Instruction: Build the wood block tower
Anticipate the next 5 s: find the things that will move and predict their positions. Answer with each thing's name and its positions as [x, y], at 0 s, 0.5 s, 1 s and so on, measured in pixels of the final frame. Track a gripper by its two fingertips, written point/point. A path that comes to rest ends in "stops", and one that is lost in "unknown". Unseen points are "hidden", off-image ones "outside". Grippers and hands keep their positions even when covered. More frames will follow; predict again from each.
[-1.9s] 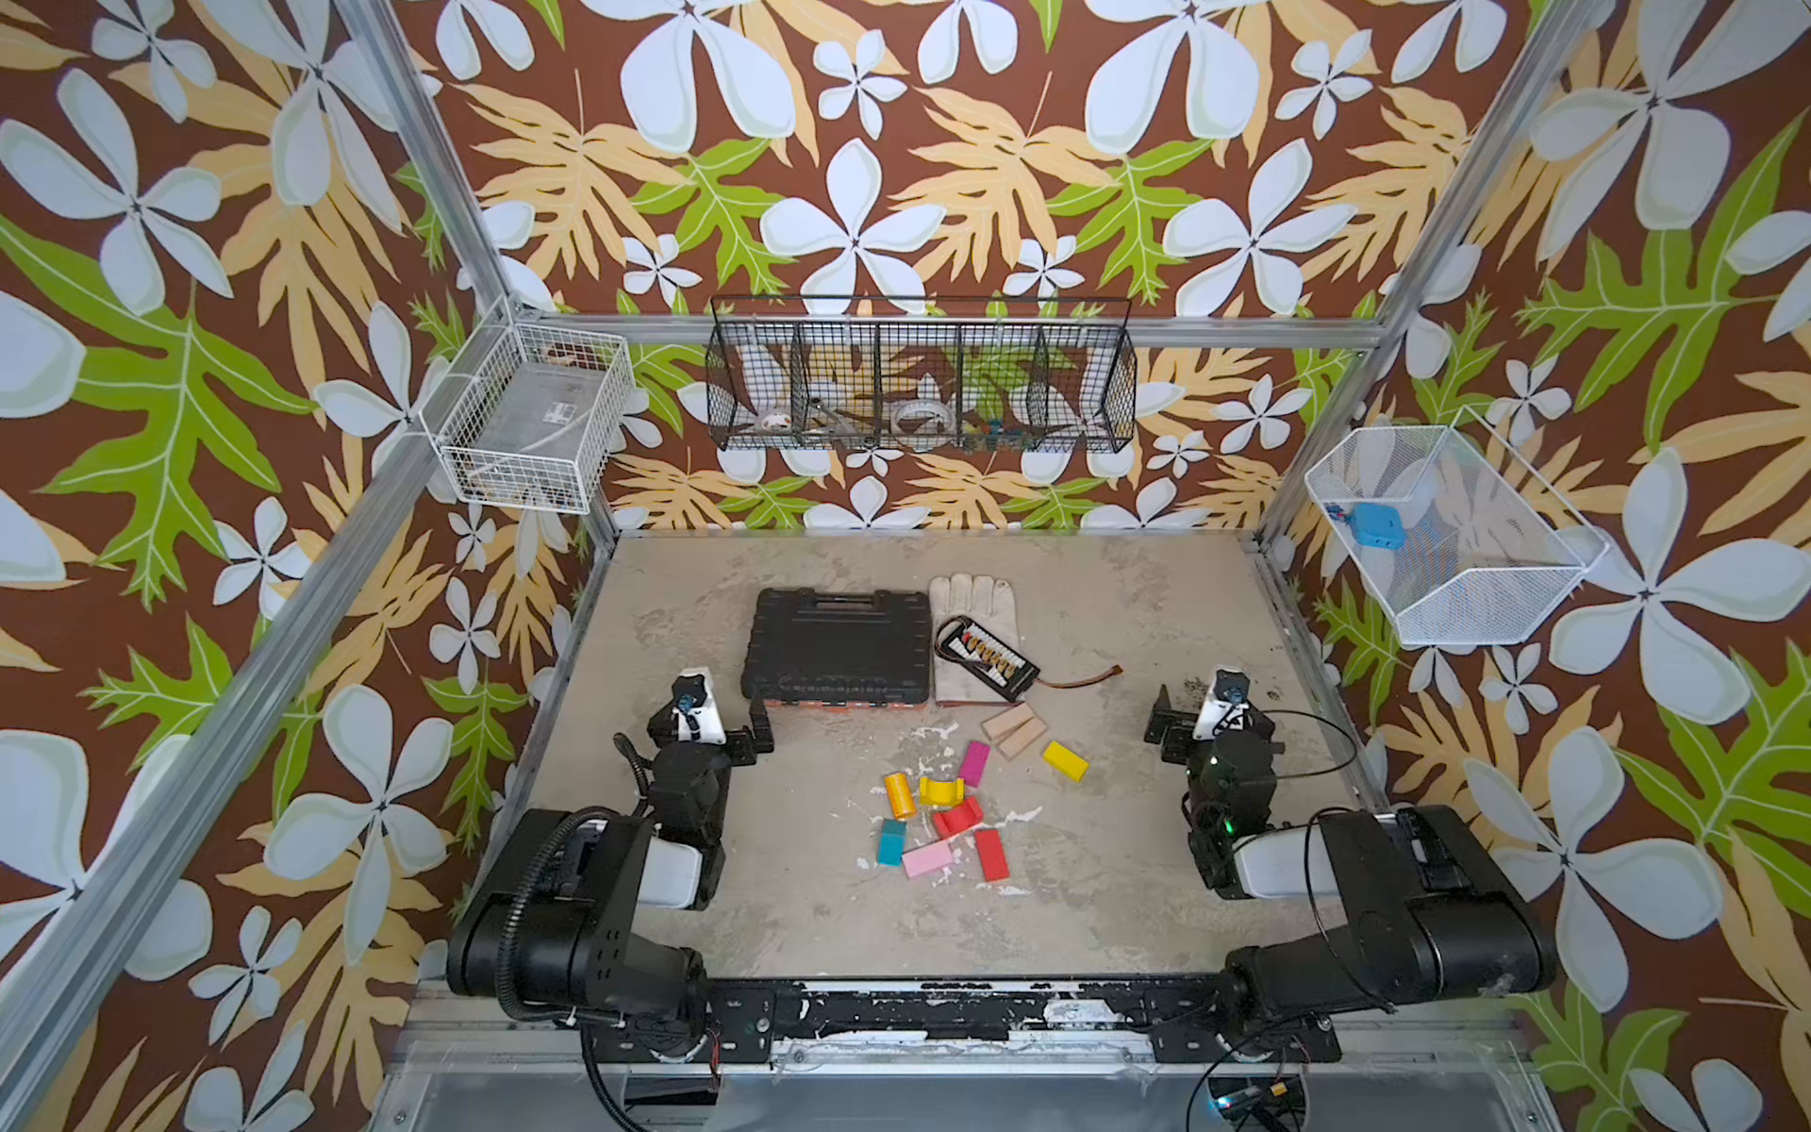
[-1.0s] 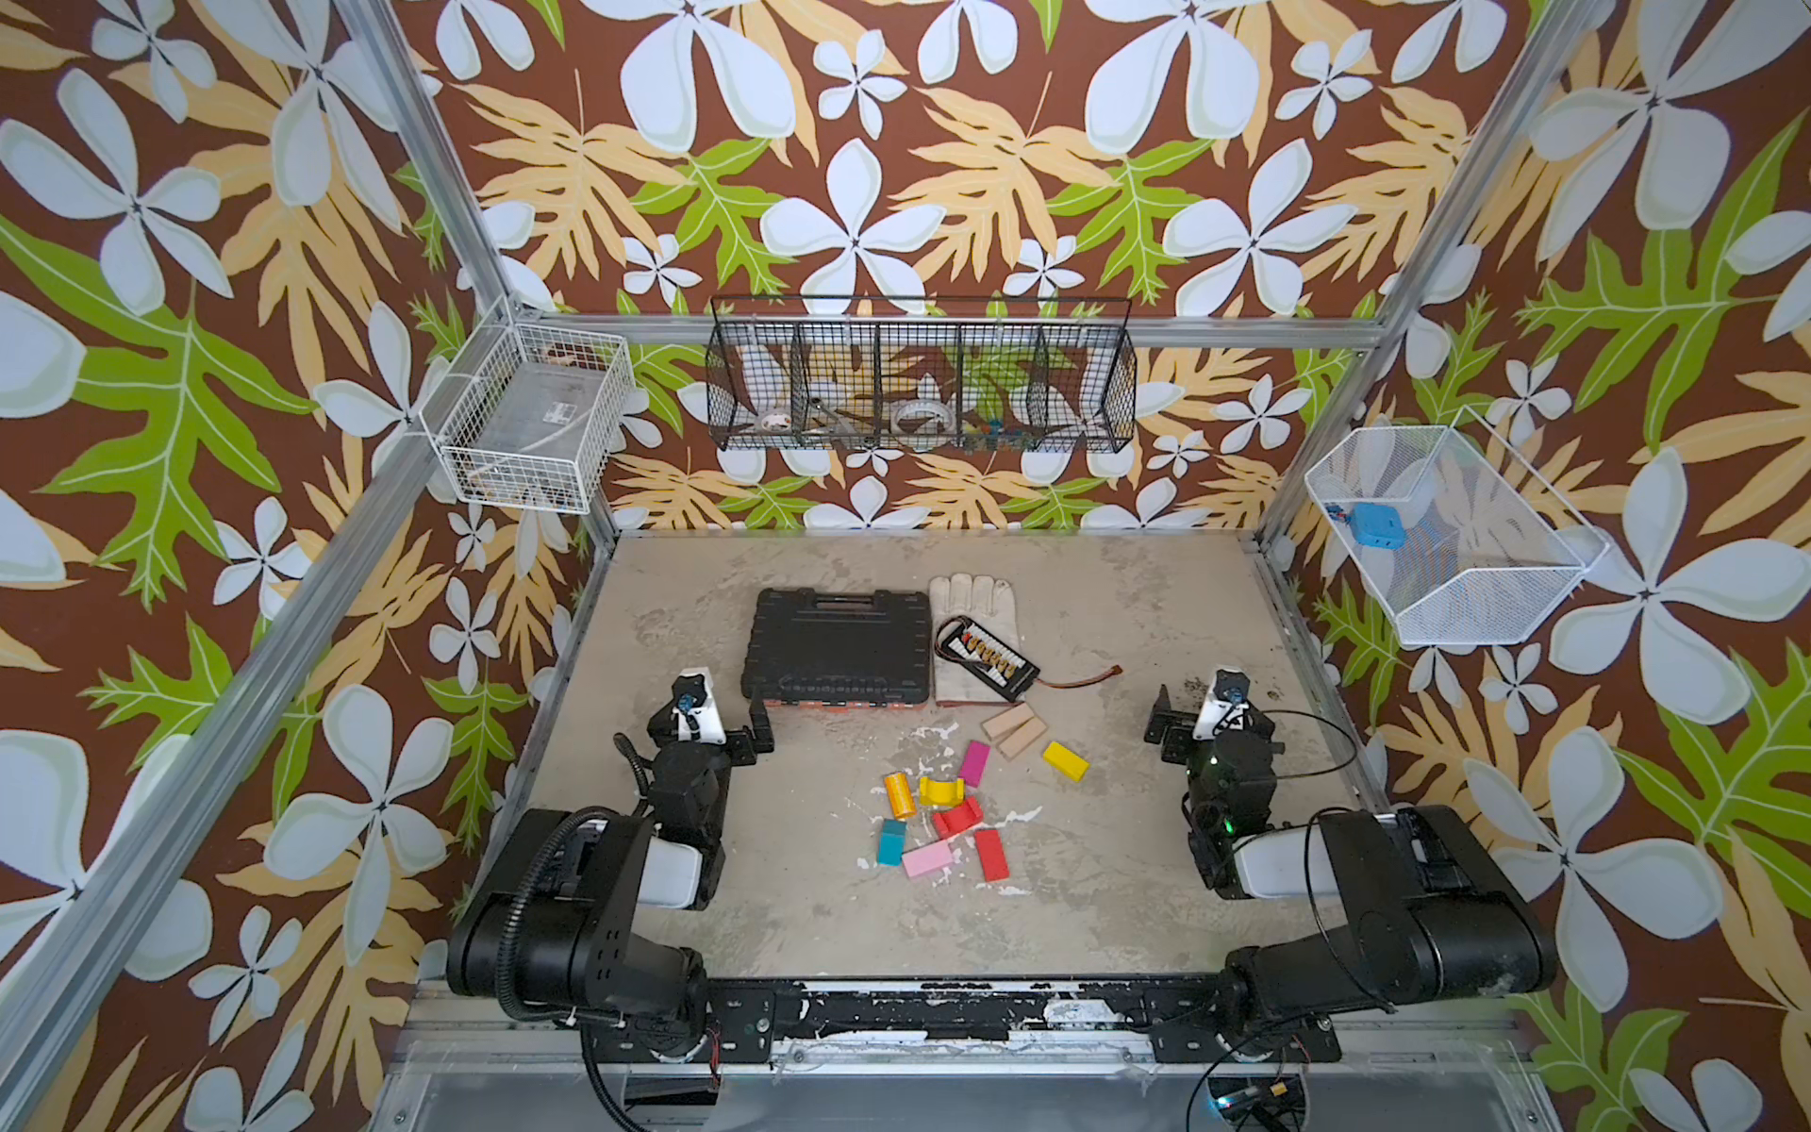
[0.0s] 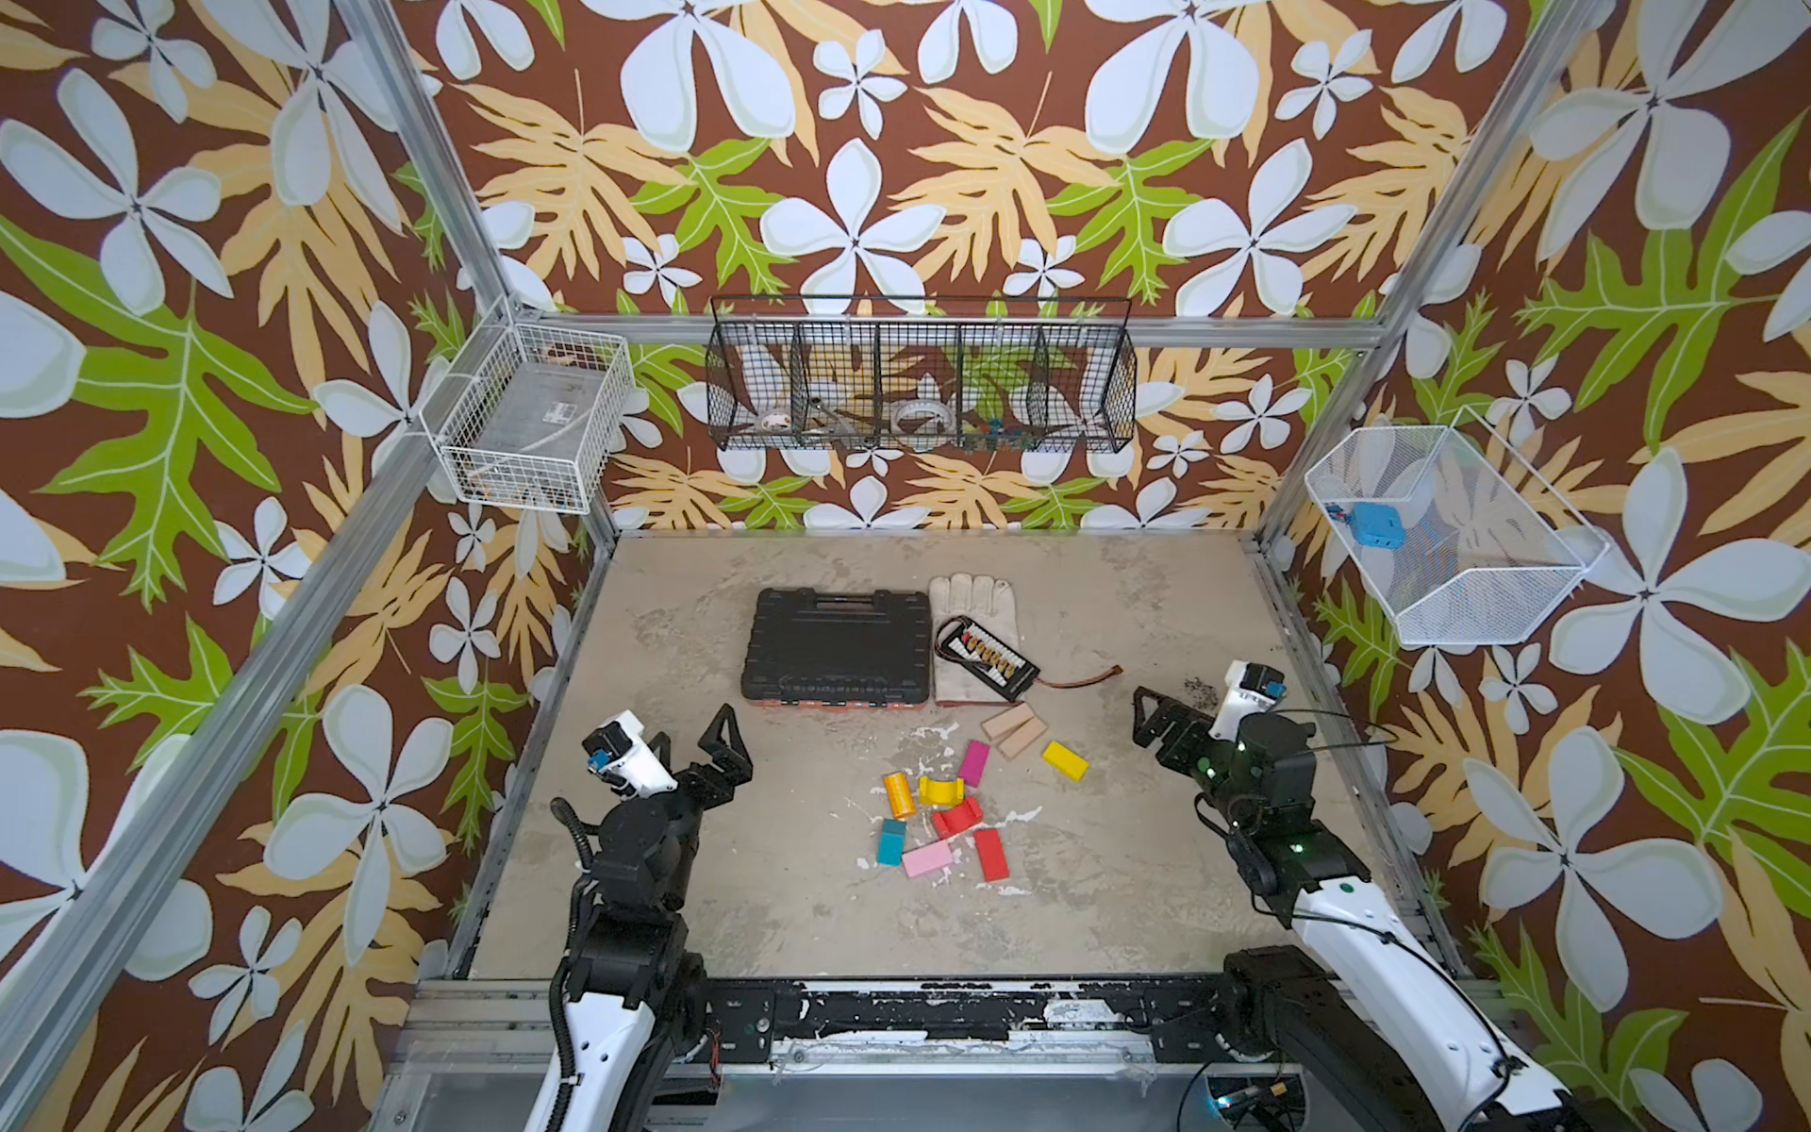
robot's right gripper: [1136, 691]/[1192, 716] [1060, 730]/[1107, 737] [1007, 736]/[1037, 738] [1002, 742]/[1032, 743] [998, 734]/[1034, 735] [1025, 738]/[1055, 740] [1033, 733]/[1045, 734] [1036, 770]/[1047, 770] [1078, 856]/[1090, 855] stops

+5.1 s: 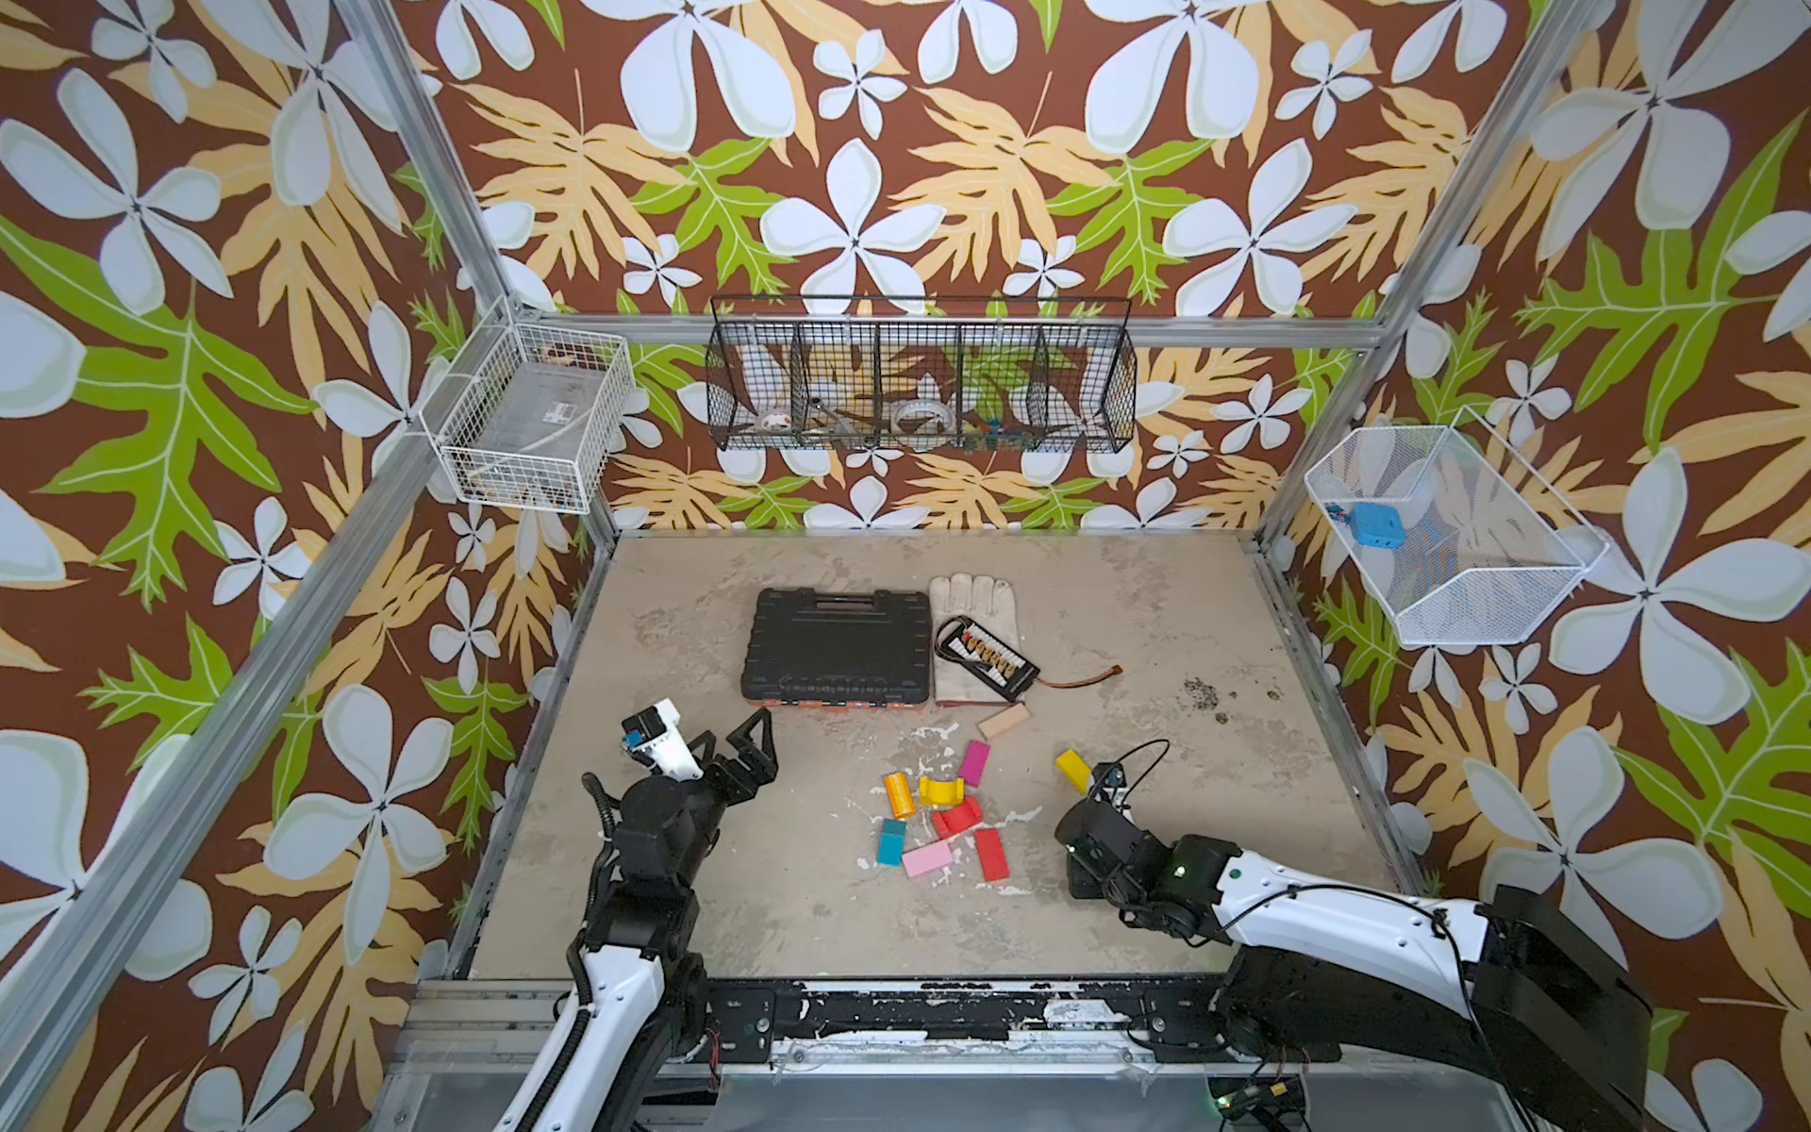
robot's left gripper: [710, 733]/[764, 711] [739, 726]/[787, 706] [783, 773]/[830, 774] [784, 754]/[829, 767] stops
robot's right gripper: [1073, 853]/[1098, 853] [1057, 830]/[1100, 831] [1032, 789]/[1081, 789] [974, 751]/[1023, 748] [967, 738]/[1017, 735] [963, 734]/[1012, 732] [970, 713]/[1023, 714] [992, 714]/[1041, 716] [995, 722]/[1035, 724] [1001, 726]/[1022, 727] [1026, 744]/[1041, 744]

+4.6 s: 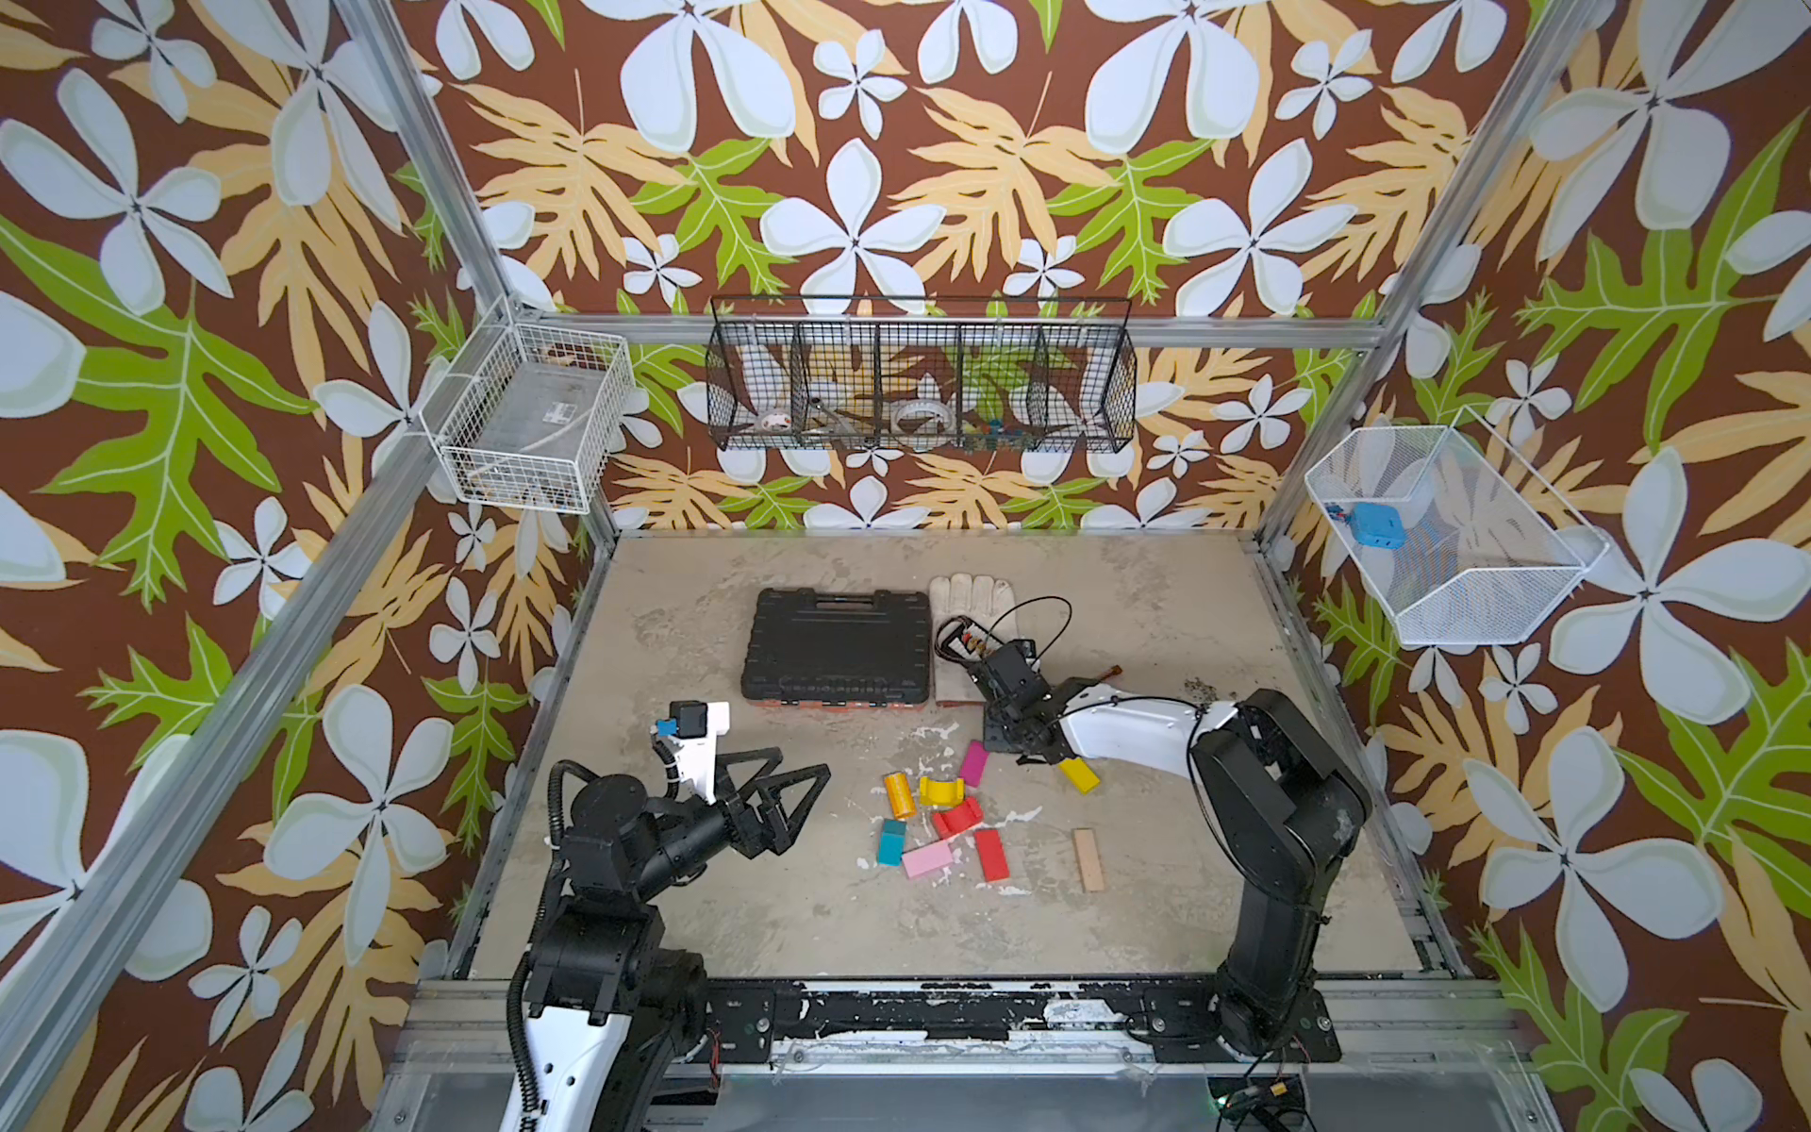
robot's right gripper: [1003, 726]/[1021, 727] [1031, 759]/[1045, 759] [1060, 813]/[1075, 813] [1052, 826]/[1067, 826] [1049, 849]/[1064, 848] [1052, 857]/[1073, 856] [1049, 850]/[1079, 850] [1046, 843]/[1115, 841] [1041, 857]/[1113, 853] [1045, 857]/[1105, 854] [1060, 863]/[1099, 861]

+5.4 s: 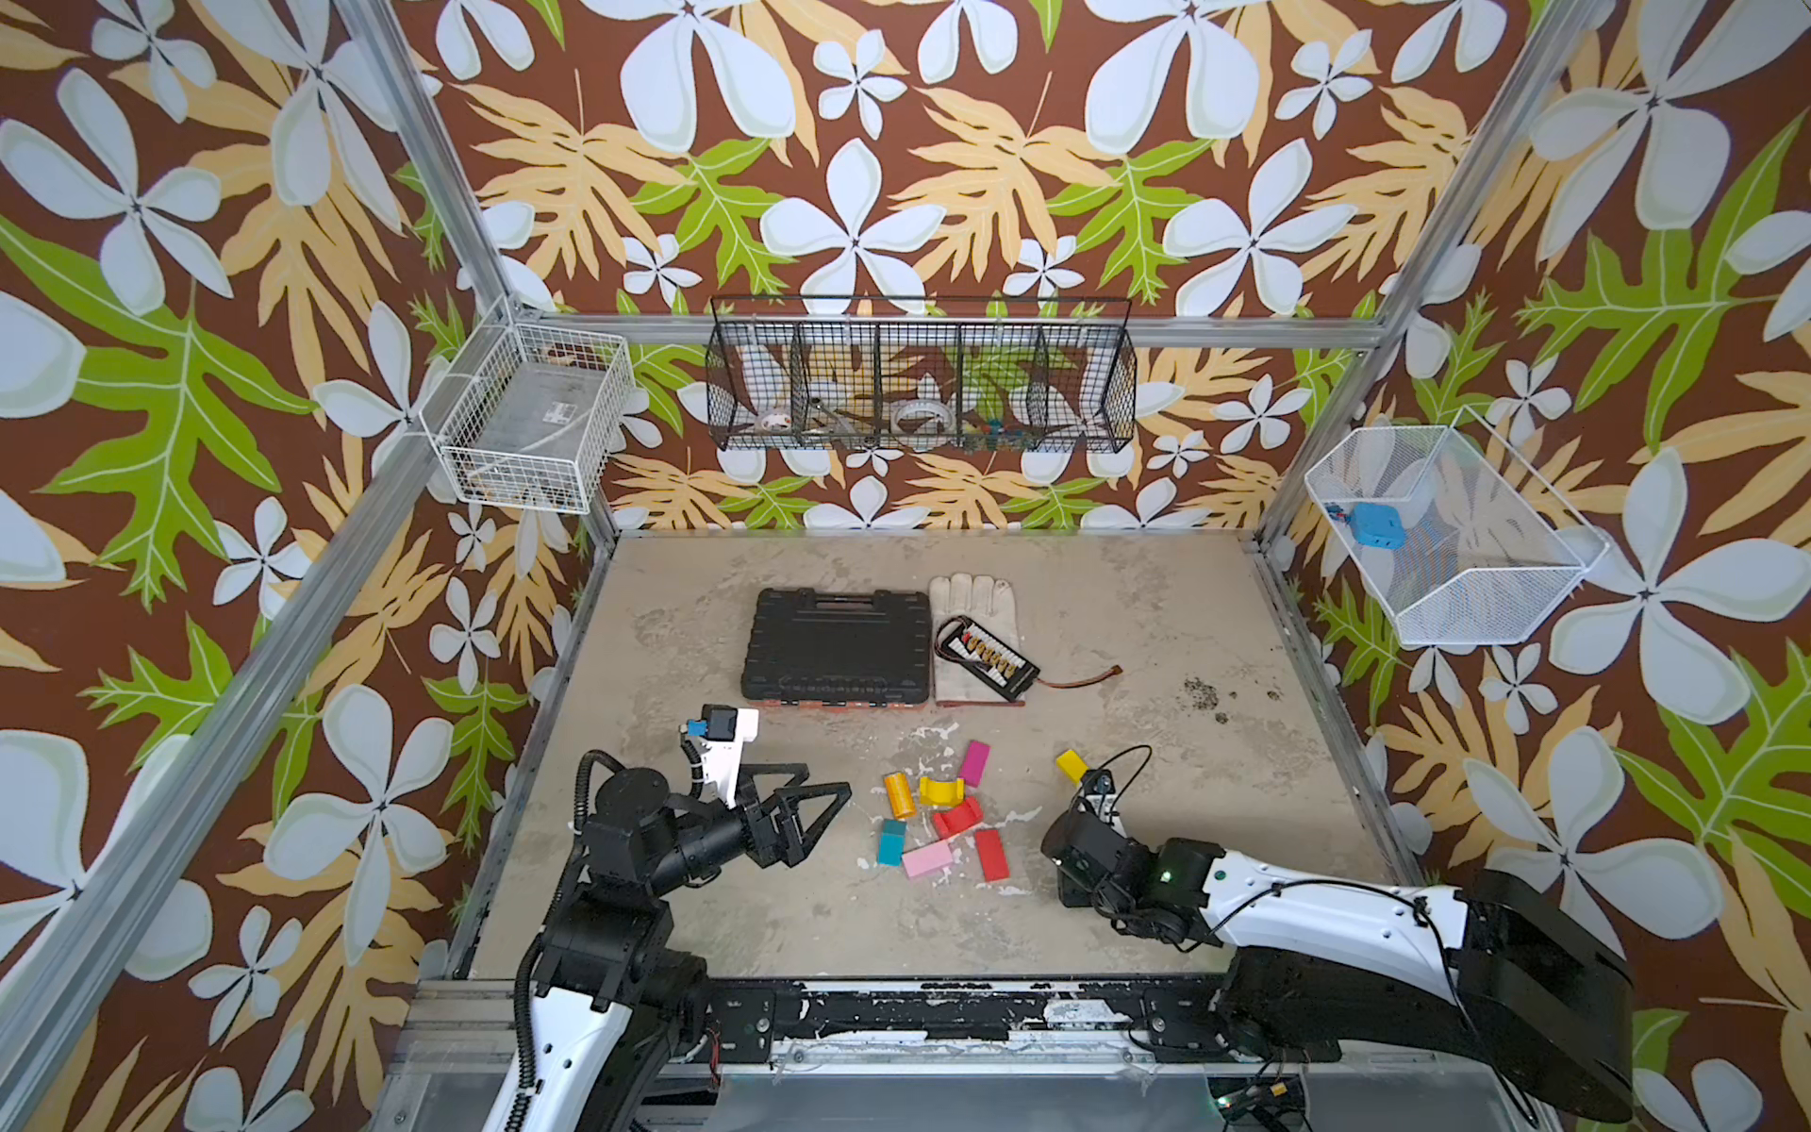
robot's right gripper: [1059, 861]/[1097, 860] [1050, 848]/[1086, 847] [1039, 839]/[1092, 838] [1053, 797]/[1111, 801] [1069, 787]/[1118, 795] [1091, 790]/[1138, 802] [1096, 777]/[1142, 792] [1103, 757]/[1150, 775] [1074, 737]/[1140, 755] [1036, 731]/[1098, 739] [1027, 757]/[1079, 757]

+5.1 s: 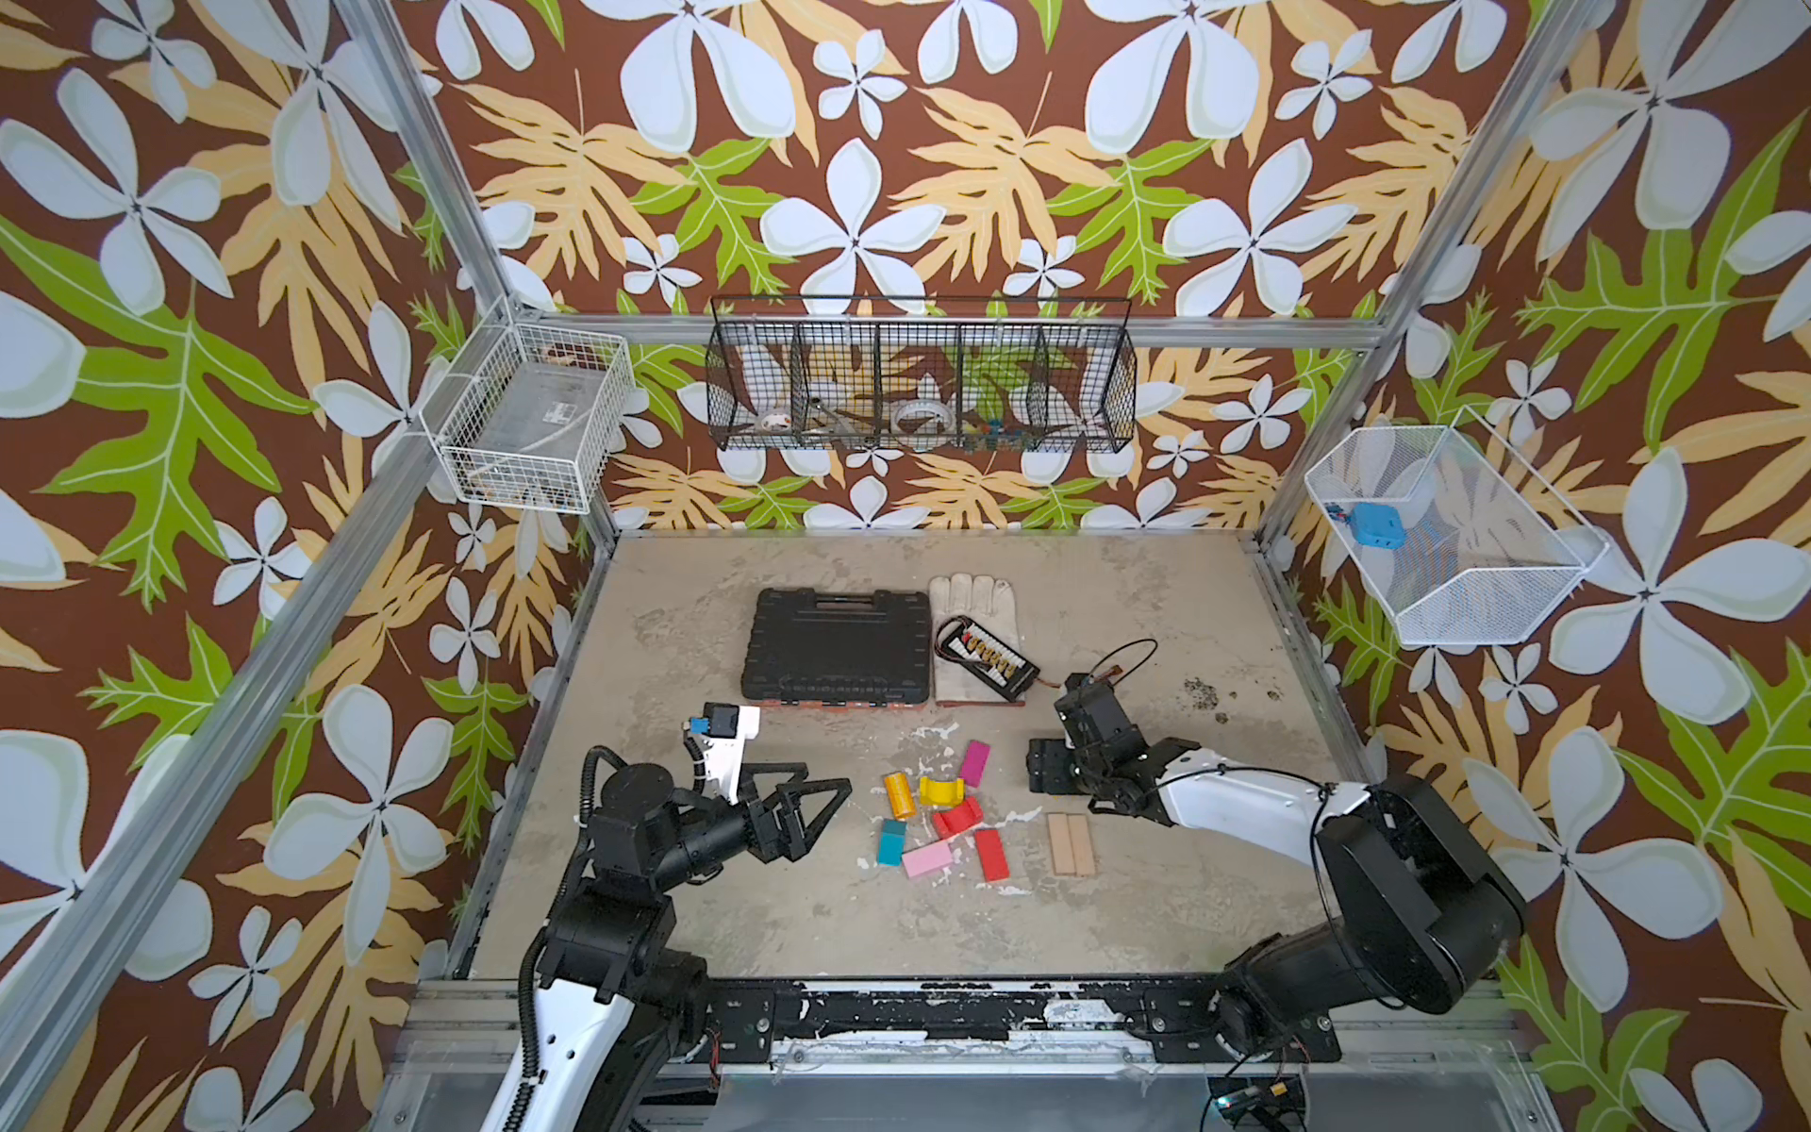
robot's right gripper: [1029, 761]/[1082, 761] [1026, 780]/[1079, 779] [1036, 777]/[1077, 777] [1047, 778]/[1084, 780] [1051, 803]/[1090, 807] [1058, 831]/[1097, 839] stops

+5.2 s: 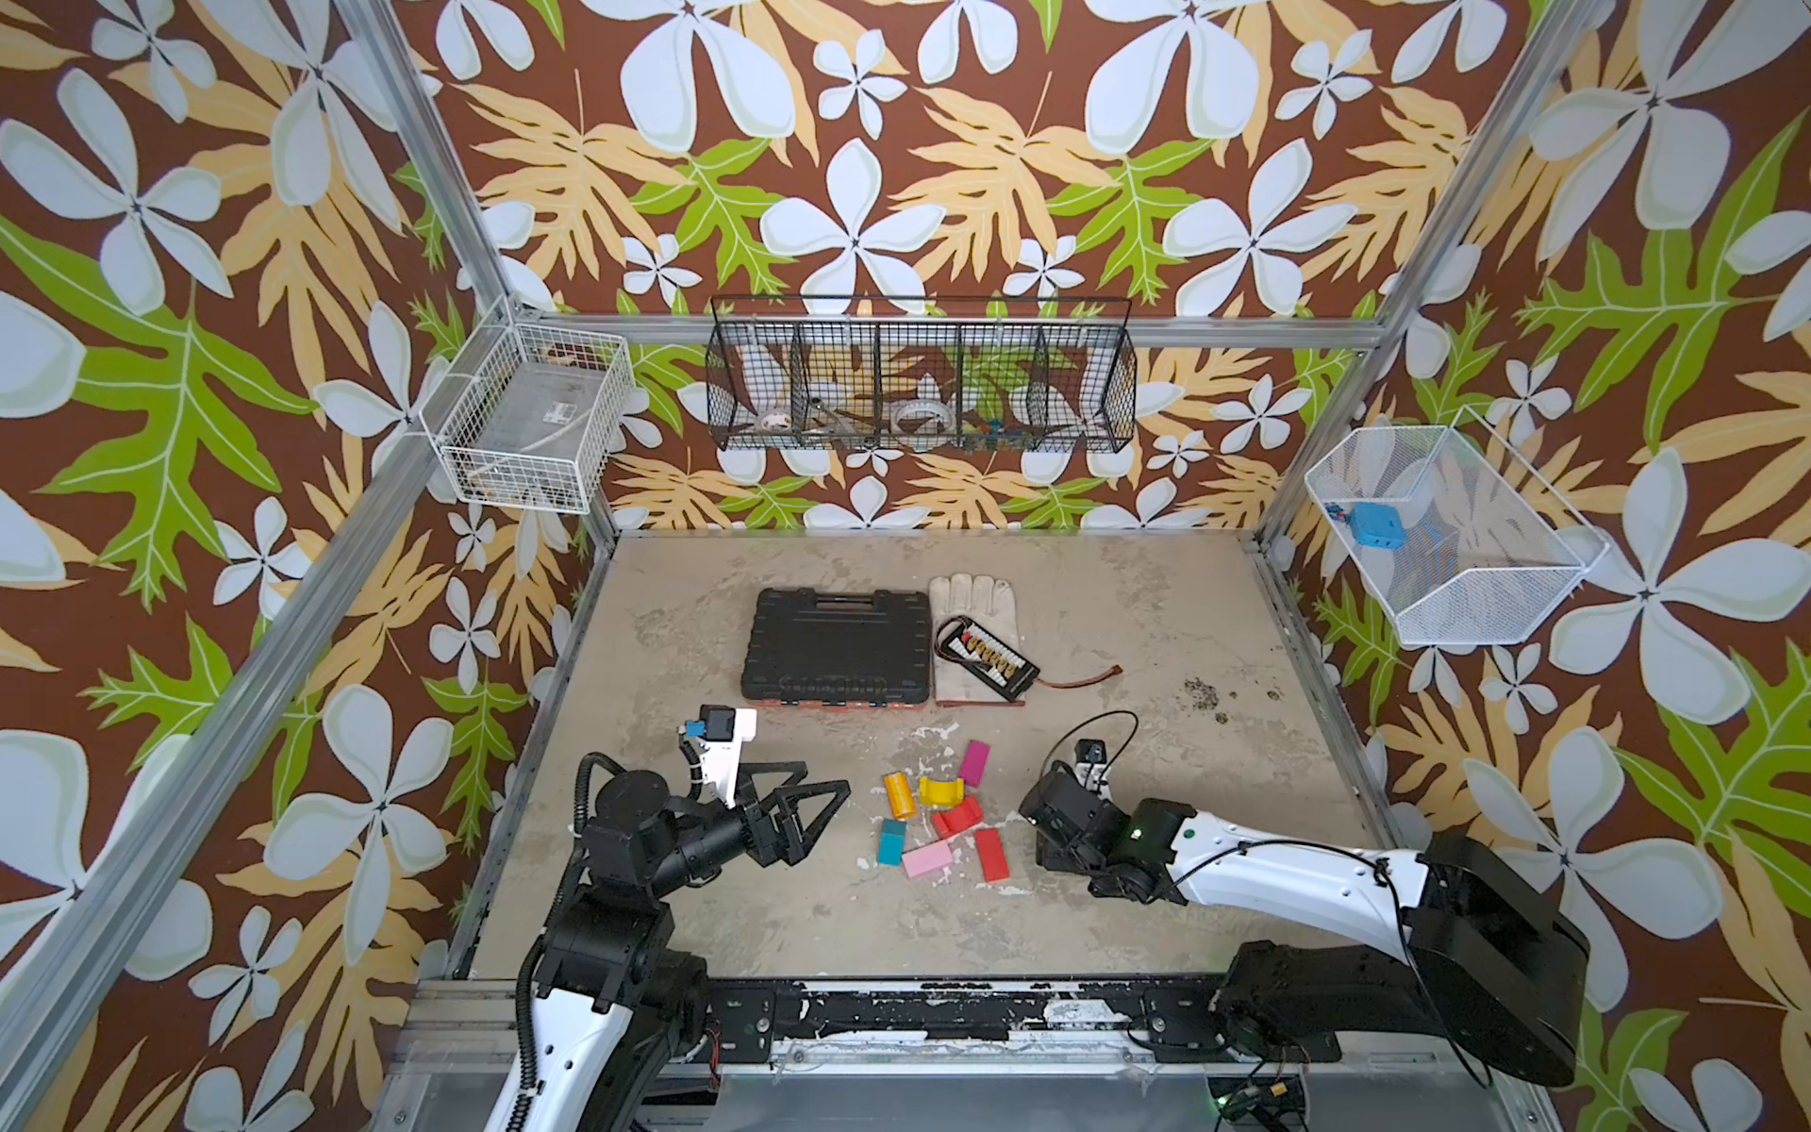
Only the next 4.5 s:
robot's right gripper: [1044, 829]/[1094, 834] [1036, 799]/[1095, 805] [991, 779]/[1049, 777] [968, 808]/[1020, 799] [974, 871]/[1026, 857] [989, 861]/[1037, 852] [976, 850]/[1006, 843] [966, 877]/[987, 867] [973, 893]/[1012, 875] [997, 892]/[1038, 878]

